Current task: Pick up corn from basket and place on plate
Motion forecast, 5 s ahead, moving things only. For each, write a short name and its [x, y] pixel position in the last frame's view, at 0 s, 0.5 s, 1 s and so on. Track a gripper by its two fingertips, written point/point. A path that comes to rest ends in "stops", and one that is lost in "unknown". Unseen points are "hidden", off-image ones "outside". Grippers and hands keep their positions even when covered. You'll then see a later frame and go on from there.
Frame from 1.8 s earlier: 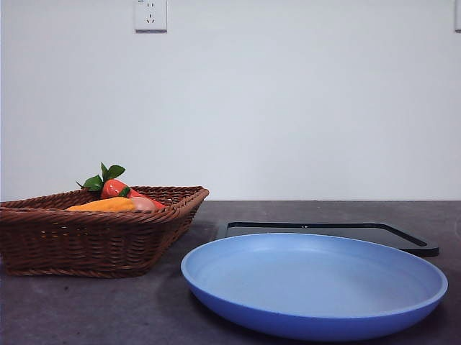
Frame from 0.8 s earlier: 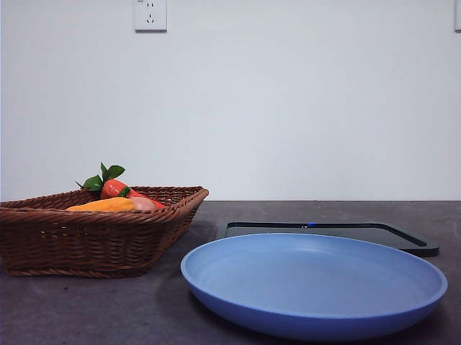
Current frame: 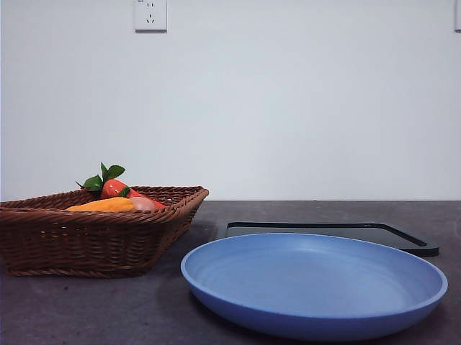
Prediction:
blue plate: [314, 286] [314, 286] [314, 286] [314, 286] [314, 286] [322, 277] [364, 184] [373, 152] [372, 151] [367, 146] [340, 149]
orange corn cob: [101, 209] [101, 209] [101, 209] [101, 209] [101, 209] [101, 209] [101, 209] [101, 209] [104, 210] [106, 195] [147, 135]
left gripper: outside outside outside outside outside outside [19, 93]/[60, 65] [65, 192]/[109, 189] [77, 216]/[117, 219] [80, 201]/[114, 209] [126, 136]/[164, 141]
right gripper: outside outside [403, 137]/[437, 165] [396, 198]/[419, 216] [388, 275]/[396, 281] [395, 250]/[403, 257] [441, 153]/[449, 161] [452, 126]/[460, 134] [451, 124]/[459, 133] [445, 122]/[453, 131] [417, 134]/[425, 142]

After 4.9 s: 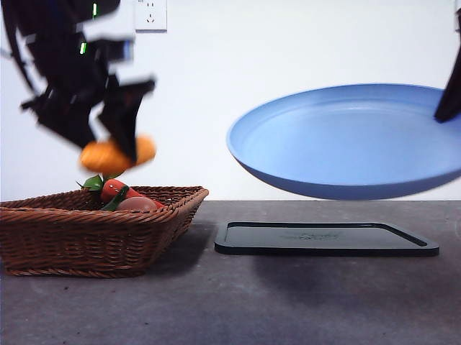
blue plate: [359, 142] [292, 165] [288, 169] [287, 163] [313, 177] [319, 210] [316, 224] stops
orange corn cob: [117, 155] [220, 90] [249, 146] [255, 142] [336, 172] [334, 209] [322, 216] [314, 215] stops
left gripper: [97, 152]/[133, 162] [198, 100]/[239, 89] [230, 151]/[269, 150] [235, 135]/[278, 126] [250, 93]/[289, 70] [248, 87]/[287, 62] [247, 88]/[286, 63] [247, 88]/[286, 63] [247, 90]/[273, 73] [250, 89]/[256, 85] [261, 78]/[268, 73]
right gripper: [438, 120]/[446, 129] [367, 168]/[374, 175] [362, 170]/[369, 177] [360, 168]/[368, 174] [389, 173]/[395, 181] [382, 212]/[389, 220] [375, 218]/[387, 227] [383, 145]/[404, 160] [423, 64]/[437, 76] [455, 40]/[460, 45] [455, 40]/[460, 45]

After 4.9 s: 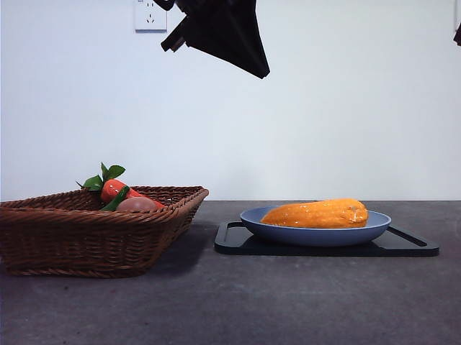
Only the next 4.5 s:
right gripper: [455, 40]/[460, 45] [455, 40]/[460, 45] [455, 40]/[459, 45] [454, 40]/[459, 45] [449, 37]/[454, 42] [432, 26]/[438, 33] outside outside outside outside

